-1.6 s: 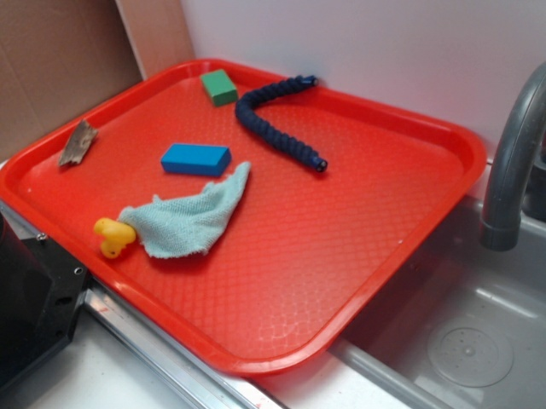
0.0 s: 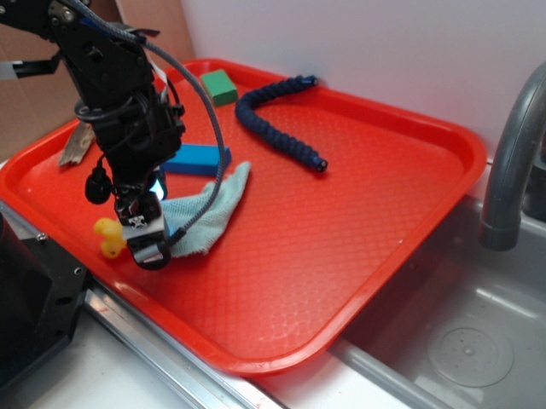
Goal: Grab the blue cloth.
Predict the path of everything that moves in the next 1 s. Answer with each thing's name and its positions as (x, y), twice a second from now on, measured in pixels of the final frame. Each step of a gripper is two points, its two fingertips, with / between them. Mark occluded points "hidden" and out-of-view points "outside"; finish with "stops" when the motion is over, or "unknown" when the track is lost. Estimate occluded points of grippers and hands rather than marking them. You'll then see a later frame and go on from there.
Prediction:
light blue cloth: (187, 221) (186, 217) (163, 177)
black robot gripper: (156, 263)/(159, 199) (167, 266)/(168, 225) (152, 208)/(150, 190)

